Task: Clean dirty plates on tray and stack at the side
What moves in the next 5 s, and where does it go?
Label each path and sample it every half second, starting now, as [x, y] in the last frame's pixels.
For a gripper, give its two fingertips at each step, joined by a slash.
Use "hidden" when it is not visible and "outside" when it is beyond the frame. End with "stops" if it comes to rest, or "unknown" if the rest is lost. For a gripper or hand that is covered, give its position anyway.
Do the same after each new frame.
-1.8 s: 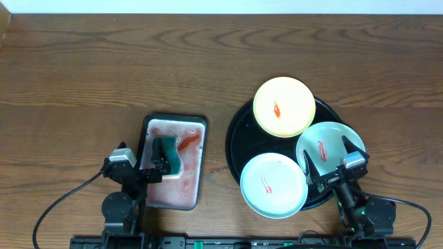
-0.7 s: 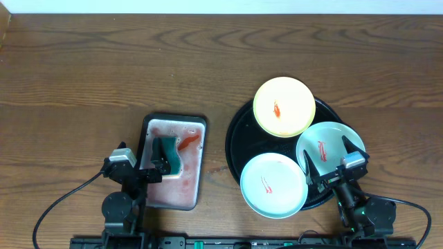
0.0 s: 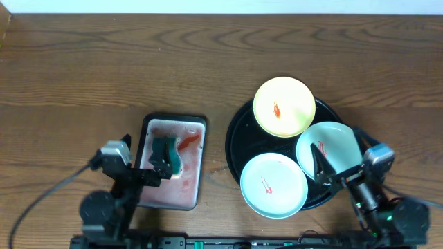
light blue plate: [274, 185] [274, 185] [272, 184] [269, 182] [267, 180] [266, 164] [266, 161] stops
robot's left gripper: [130, 135]/[165, 137] [134, 139]/[170, 133] [148, 156]/[174, 150] [146, 162]/[170, 157] [144, 157]/[169, 152] [144, 157]/[169, 152] [143, 157]/[170, 152] [153, 156]/[168, 152] [162, 158]/[168, 156] [161, 155]/[176, 151] [166, 156]/[168, 156]
robot's right gripper: [313, 144]/[351, 128] [300, 114]/[330, 107] [289, 151]/[314, 151] [298, 191]/[317, 194] [297, 183]/[297, 183] [301, 164]/[301, 164] [288, 157]/[297, 158] [287, 150]/[299, 150] [287, 151]/[300, 151] [285, 152]/[302, 151] [285, 156]/[304, 155]

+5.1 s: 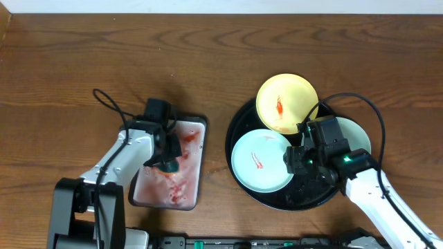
green and yellow sponge: [167, 156] [176, 143] [212, 138] [248, 147] [248, 152] [258, 147] [270, 164] [242, 151] [250, 147] [266, 155] [249, 155]
robot's left gripper: [168, 156]/[170, 156] [170, 144]/[172, 144] [209, 135]/[211, 135] [255, 150]/[257, 150] [242, 155]/[244, 155] [260, 144]/[262, 144] [269, 164]/[271, 164] [231, 151]/[233, 151] [251, 141]/[253, 141] [271, 157]/[272, 157] [234, 151]/[236, 152]
robot's right gripper: [285, 157]/[304, 156] [287, 161]/[295, 161] [289, 157]/[289, 157] stops

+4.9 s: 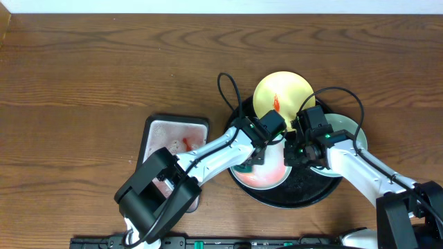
green and yellow sponge: [248, 157] [253, 146] [233, 129] [206, 142] [180, 155] [170, 160] stops
light blue plate: [260, 158] [258, 155] [259, 158] [269, 154] [279, 150] [279, 145] [278, 141] [277, 141] [277, 141] [280, 140] [284, 138]
robot's left gripper: [242, 156]/[244, 156] [230, 144]/[232, 144] [209, 127]/[211, 127] [161, 146]/[165, 145] [154, 152]/[176, 149] [144, 152]/[175, 148] stops
robot's right gripper: [290, 157]/[290, 157] [288, 158]/[288, 158] [289, 158]/[289, 158] [302, 152]/[302, 152] [312, 138]/[312, 138] [303, 140]/[303, 140] [303, 136]/[303, 136] [300, 137]/[300, 137] [300, 137]/[300, 137] [302, 136]/[302, 136] [308, 129]/[308, 129]

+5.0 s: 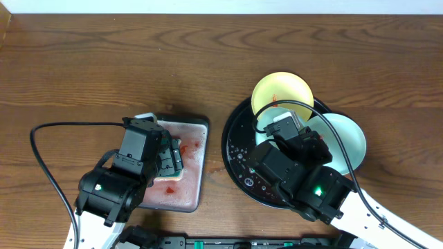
light blue plate: [284, 138] [325, 119] [365, 100] [401, 124] [396, 126] stops
light blue plate: [332, 145] [332, 145] [332, 145] [332, 145] [332, 145] [332, 145] [332, 146] [320, 149] [296, 154] [278, 166] [278, 166]
robot's left gripper: [144, 152]/[175, 148] [144, 152]/[175, 148] [144, 152]/[175, 148] [144, 152]/[175, 148] [144, 152]/[175, 148] [144, 152]/[175, 148] [144, 152]/[175, 148] [144, 152]/[175, 148] [144, 152]/[175, 148] [146, 150]/[178, 146] [159, 155]/[176, 151]
robot's right gripper: [308, 129]/[308, 129] [320, 126]/[320, 126] [402, 116]/[402, 116] [427, 144]/[427, 144] [399, 126]/[407, 136] [373, 135]/[386, 141] [364, 154]/[366, 155] [362, 153]/[362, 153] [319, 161]/[319, 161] [309, 145]/[317, 146] [310, 142]/[318, 142]

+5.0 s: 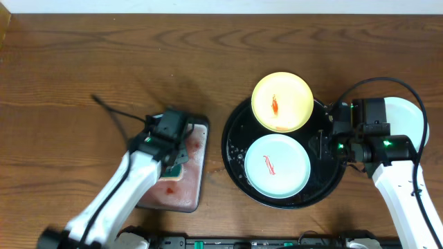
green and yellow sponge: [170, 160] [177, 159] [179, 160] [179, 162] [181, 165] [181, 163] [178, 168] [178, 167] [183, 155] [206, 145] [242, 152]
rectangular tray of soapy water: [172, 163] [179, 162] stops
robot's left gripper: [159, 155]/[176, 151] [178, 150]/[179, 149] [168, 158]/[187, 155] [181, 166]/[183, 165] [169, 152]/[180, 149] [176, 152]/[177, 152] [166, 157]/[182, 154] [178, 166]/[181, 166] [179, 157]/[181, 156] [205, 143]/[207, 143] [242, 150]/[244, 150]
robot's right gripper: [310, 142]/[318, 142] [311, 146]/[317, 146] [311, 146]/[317, 146] [311, 146]/[317, 146] [311, 146]/[317, 146] [311, 146]/[317, 146] [311, 146]/[317, 146] [311, 146]/[317, 147] [318, 148]/[321, 148] [304, 157]/[309, 158] [302, 161]/[302, 161]

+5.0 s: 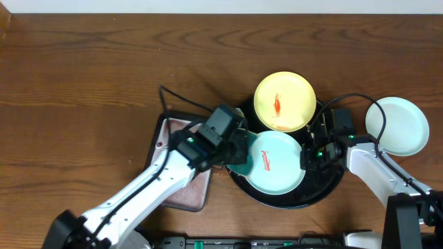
green and yellow sponge: [242, 152] [267, 159] [271, 160] [255, 153] [277, 156] [281, 168] [254, 157] [221, 145] [191, 142] [179, 167] [178, 167]
light blue plate: [273, 163] [273, 163] [273, 163] [270, 160] [272, 162] [273, 163] [270, 160] [270, 160] [271, 161] [274, 159] [287, 148]
robot's left gripper: [242, 150]/[244, 150] [270, 157]/[272, 157] [269, 158]/[270, 158] [246, 149]/[248, 149] [282, 153]/[283, 153] [281, 166]/[283, 166] [241, 156]/[243, 156] [234, 140]/[236, 141] [181, 133]/[183, 133] [172, 154]/[185, 153] [162, 149]/[191, 146]
robot's right gripper: [302, 161]/[302, 161] [302, 161]/[302, 161] [302, 161]/[302, 161] [300, 163]/[300, 163] [302, 162]/[302, 162] [303, 162]/[303, 162] [301, 163]/[301, 163] [300, 163]/[300, 163] [300, 162]/[300, 162] [301, 159]/[301, 159] [321, 144]/[321, 144]

